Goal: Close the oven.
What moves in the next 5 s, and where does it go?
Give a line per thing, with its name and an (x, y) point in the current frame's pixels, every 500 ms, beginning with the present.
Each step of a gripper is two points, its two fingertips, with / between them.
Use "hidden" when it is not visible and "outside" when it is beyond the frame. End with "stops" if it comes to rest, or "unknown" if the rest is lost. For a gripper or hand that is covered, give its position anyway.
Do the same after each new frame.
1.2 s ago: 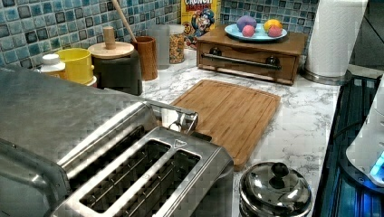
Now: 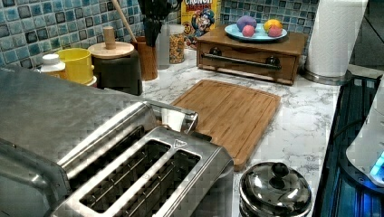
toaster oven door with steel handle: (143, 116) (143, 116) (143, 116) (143, 116) (143, 116) (143, 116) (143, 116) (143, 116) (143, 114) (141, 111) (138, 107)
black robot gripper: (150, 46)/(152, 44) (159, 65)/(161, 62) (156, 78)/(159, 76) (152, 87)/(154, 84) (157, 97)/(159, 94) (157, 106)/(158, 103) (157, 115)/(159, 112) (158, 120)/(160, 117) (158, 119)/(160, 116) (154, 113)/(156, 111) (151, 107)/(153, 105)

